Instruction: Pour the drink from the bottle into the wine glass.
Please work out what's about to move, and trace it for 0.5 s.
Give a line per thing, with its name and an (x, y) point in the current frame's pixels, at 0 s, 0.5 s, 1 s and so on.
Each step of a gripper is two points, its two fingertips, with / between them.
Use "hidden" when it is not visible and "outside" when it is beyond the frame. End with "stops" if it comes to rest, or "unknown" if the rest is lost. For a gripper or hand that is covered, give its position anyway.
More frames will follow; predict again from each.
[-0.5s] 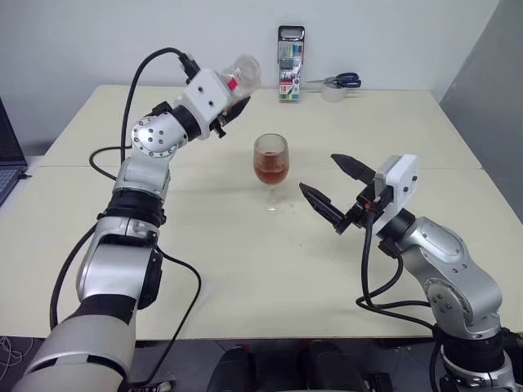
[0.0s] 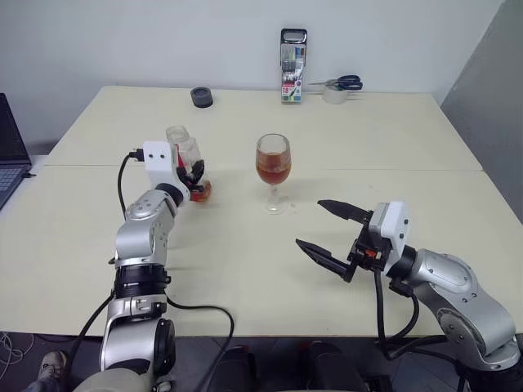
left gripper: (173, 161)/(203, 160) (177, 171)/(206, 169)

